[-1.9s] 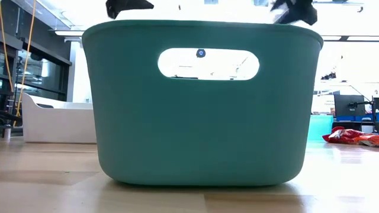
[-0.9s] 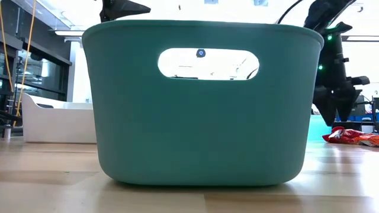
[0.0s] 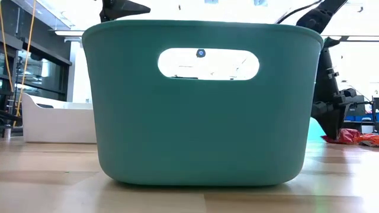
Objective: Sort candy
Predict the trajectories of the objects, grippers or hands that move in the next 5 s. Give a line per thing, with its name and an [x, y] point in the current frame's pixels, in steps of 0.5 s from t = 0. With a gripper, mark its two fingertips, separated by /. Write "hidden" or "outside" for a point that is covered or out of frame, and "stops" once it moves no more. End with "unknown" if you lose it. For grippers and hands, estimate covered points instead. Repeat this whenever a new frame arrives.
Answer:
red snack bag: [343, 137] hidden [225, 2] [213, 12] hidden hidden hidden hidden hidden hidden hidden
left gripper: [151, 9]/[149, 11] [150, 11]/[149, 13] [150, 10]/[149, 12] [150, 10]/[149, 12] [150, 10]/[149, 12] [150, 10]/[149, 12] [151, 11]/[149, 14] [134, 16]/[123, 16] [123, 95]/[105, 96] [130, 123]/[114, 123] [130, 118]/[124, 118]
right gripper: [334, 140]/[338, 137] [268, 38]/[272, 40] [223, 0]/[227, 0] [215, 9]/[229, 13] [210, 8]/[243, 17] [233, 1]/[250, 3] [233, 0]/[241, 0] [228, 3]/[232, 5] [227, 6]/[230, 8] stops

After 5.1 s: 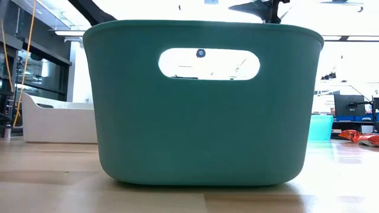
red candy packet: hidden [160, 20] hidden [194, 27] [204, 67] hidden hidden hidden hidden hidden hidden
left gripper: [129, 115]/[126, 115] [160, 17]/[156, 19] outside [192, 2]/[186, 3] [197, 5]/[191, 7] outside outside outside outside outside outside
right gripper: [228, 8]/[231, 9] [227, 7]/[230, 8] [227, 0]/[231, 1] [231, 0]/[236, 0] [231, 0]/[236, 0] outside outside outside outside outside outside

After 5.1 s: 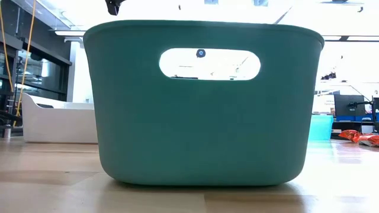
left gripper: outside outside outside [151, 0]/[148, 0] [151, 0]/[148, 0] [151, 0]/[148, 0] [151, 0]/[148, 0] outside [138, 53]/[123, 54] [141, 103]/[126, 103] [140, 128]/[126, 128]
right gripper: outside outside outside outside [238, 0]/[246, 0] [217, 16]/[245, 23] outside outside [230, 7]/[235, 10] [226, 14]/[236, 19] [225, 17]/[236, 23]

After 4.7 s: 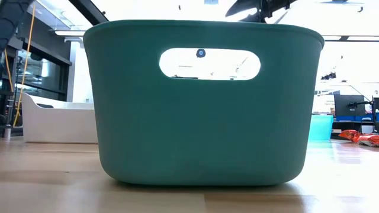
left gripper: [142, 123]/[127, 123] [139, 131]/[124, 131] [139, 134]/[129, 134] [137, 134]/[131, 134] [136, 134]/[132, 134] [139, 109]/[136, 109] [167, 15]/[162, 18] [178, 0]/[174, 0] [191, 0]/[187, 0] [194, 0]/[186, 0] outside
right gripper: [225, 17]/[236, 23] [224, 17]/[237, 23] [224, 17]/[237, 23] [224, 17]/[237, 23] [226, 20]/[242, 24] [226, 20]/[242, 24] [237, 10]/[240, 22] [237, 0]/[246, 0] outside outside outside

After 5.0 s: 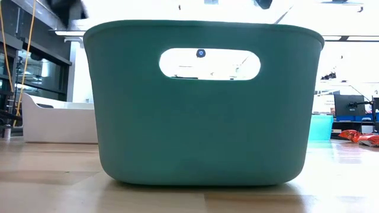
left gripper: outside outside outside outside outside [185, 0]/[181, 0] [183, 1]/[179, 3] [145, 12]/[137, 13] [88, 56]/[76, 55] [92, 111]/[80, 109] [97, 128]/[83, 127]

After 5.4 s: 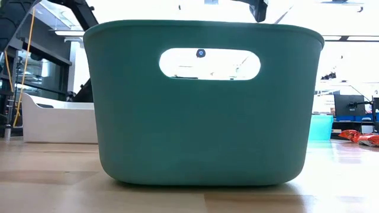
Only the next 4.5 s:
red candy packet: hidden hidden hidden hidden hidden hidden [150, 7] hidden hidden [185, 2]
white plastic bin: [69, 122] [69, 122] [58, 121] stops
left gripper: [94, 132]/[81, 131] [87, 131]/[82, 131] [93, 126]/[86, 126] [110, 115]/[96, 114] [104, 130]/[93, 130] [109, 101]/[105, 102] [137, 31]/[133, 33] outside outside [188, 0]/[182, 0]

